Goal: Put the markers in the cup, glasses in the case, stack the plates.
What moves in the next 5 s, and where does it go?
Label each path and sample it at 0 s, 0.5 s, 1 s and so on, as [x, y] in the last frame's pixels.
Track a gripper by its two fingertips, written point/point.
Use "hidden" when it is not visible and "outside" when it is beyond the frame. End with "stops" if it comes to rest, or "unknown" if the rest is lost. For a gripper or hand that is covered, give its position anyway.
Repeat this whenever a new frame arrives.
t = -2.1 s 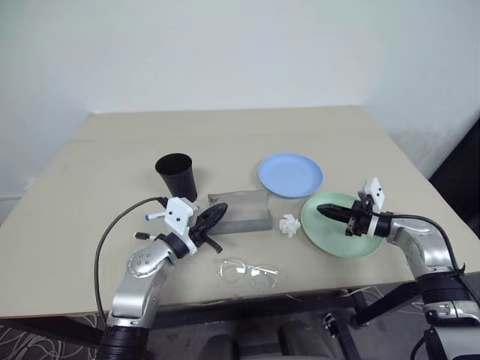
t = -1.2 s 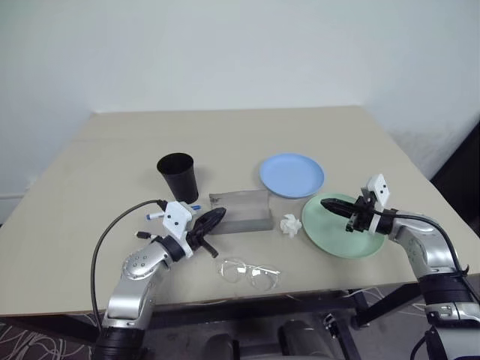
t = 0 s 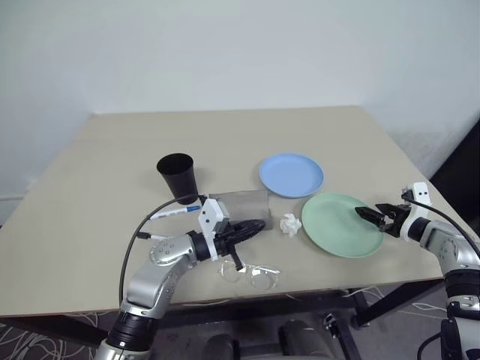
green plate: [343, 225] [343, 225] [343, 225] [336, 205] [323, 180] [299, 167] [293, 176] [290, 175] stops
crumpled white tissue: [289, 225] [289, 225] [289, 225] [289, 225] [289, 225] [289, 225] [289, 225] [289, 225] [288, 224] [287, 213] [291, 176]
left gripper: [265, 221]/[265, 224] [264, 221]/[265, 224] [264, 220]/[265, 223] [263, 220]/[264, 223] [263, 220]/[263, 223] [262, 217]/[263, 220] [259, 218]/[259, 221] [252, 213]/[253, 216] stops
right gripper: [355, 209]/[375, 205] [359, 210]/[372, 207] [365, 212]/[369, 211] [359, 192]/[363, 190] [348, 168]/[351, 166] [326, 155]/[330, 153] [317, 162]/[323, 157] [299, 207]/[308, 192] [283, 229]/[293, 209] [284, 218]/[291, 209] [289, 178]/[297, 172]

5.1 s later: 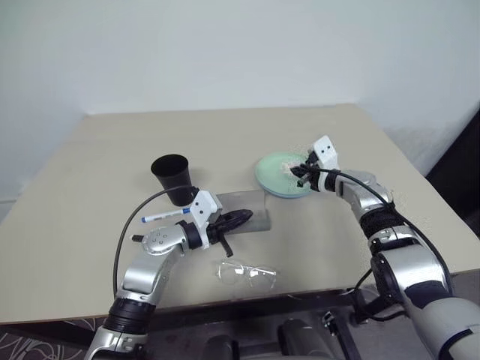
crumpled white tissue: [292, 168] [295, 175] [294, 175] [294, 175] [294, 175] [294, 175] [294, 175] [294, 175] [297, 175] stops
clear glasses: [248, 274] [248, 274] [248, 274] [248, 274] [248, 274] [248, 274] [249, 272] [252, 265] [251, 234] [247, 206] [243, 209]
left gripper: [252, 211]/[253, 214] [249, 211]/[250, 214] [246, 227]/[246, 230] [246, 256]/[246, 259] [247, 265]/[244, 274] [251, 263]/[247, 275] [253, 264]/[251, 271] [253, 259]/[252, 263] [252, 229]/[250, 232] [249, 201]/[248, 204] [246, 203]/[245, 209]
right gripper: [290, 169]/[298, 164] [289, 173]/[303, 162] [288, 183]/[301, 168] [287, 208]/[294, 190] [285, 220]/[291, 201] [282, 220]/[290, 201] [282, 219]/[290, 201] [284, 217]/[292, 199] [288, 211]/[297, 194] [291, 207]/[300, 191] [290, 207]/[300, 191]

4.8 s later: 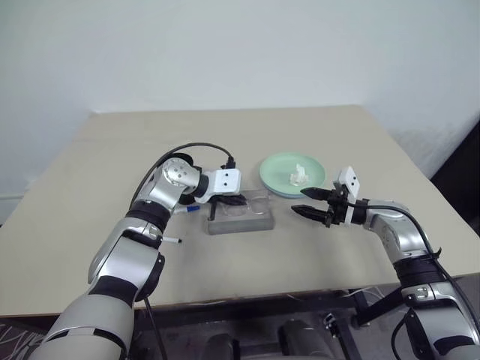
clear glasses: [245, 205] [240, 214] [240, 214] [240, 214] hidden hidden hidden hidden hidden hidden hidden
grey glasses case: [239, 212] [239, 212] [239, 212] [239, 212] [242, 219] stops
black-capped marker: [157, 238] [157, 238] [157, 238] [157, 238] [157, 238] [157, 238] [157, 238] [157, 238] [157, 239] [185, 190] [209, 144]
left gripper: [247, 200]/[246, 203] [244, 207]/[242, 218] [252, 175]/[253, 189] [241, 184]/[241, 188] [238, 204]/[238, 207] [227, 218]/[226, 220] [178, 230]/[174, 241] [167, 236]/[160, 249] [167, 238]/[164, 245] [191, 187]/[191, 192] [212, 138]/[213, 142]
right gripper: [291, 208]/[300, 191] [289, 207]/[299, 191] [288, 207]/[297, 191] [287, 206]/[296, 190] [286, 206]/[295, 189] [286, 205]/[295, 188] [282, 206]/[291, 188] [280, 206]/[288, 188] stops

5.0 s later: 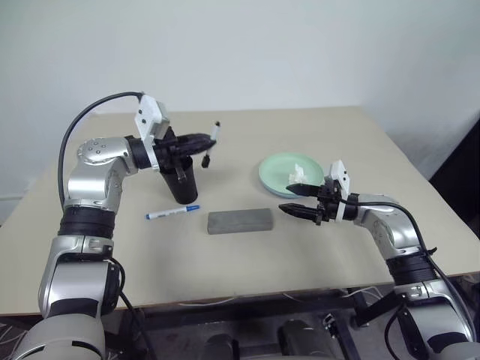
black-capped marker: [211, 145] [179, 138] [181, 154] hidden hidden hidden hidden hidden hidden hidden hidden
blue-capped marker: [174, 211] [174, 211] [174, 211] [174, 211] [174, 211] [174, 211] [174, 211] [174, 211] [183, 193] [196, 167] [209, 141]
left gripper: [215, 139]/[215, 142] [178, 130]/[182, 133] [178, 136]/[187, 139] [176, 137]/[192, 143] [158, 132]/[173, 145] [144, 183]/[148, 201] [163, 199]/[167, 215] [166, 202]/[172, 219] [177, 189]/[182, 202] [190, 168]/[195, 177] [203, 146]/[207, 152]

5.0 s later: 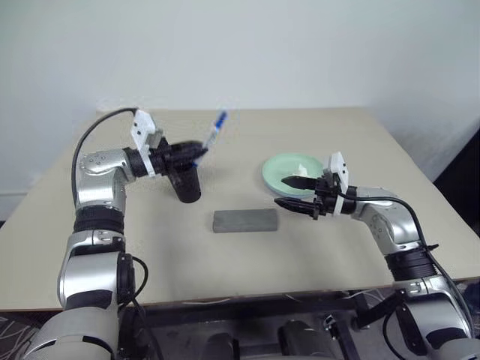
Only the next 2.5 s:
blue-capped marker: [210, 139] [183, 113] [185, 129] [188, 169] [187, 183] [185, 184]
left gripper: [204, 145]/[208, 150] [179, 121]/[185, 124] [182, 136]/[188, 139] [175, 134]/[192, 142] [173, 133]/[193, 142] [164, 125]/[181, 140]

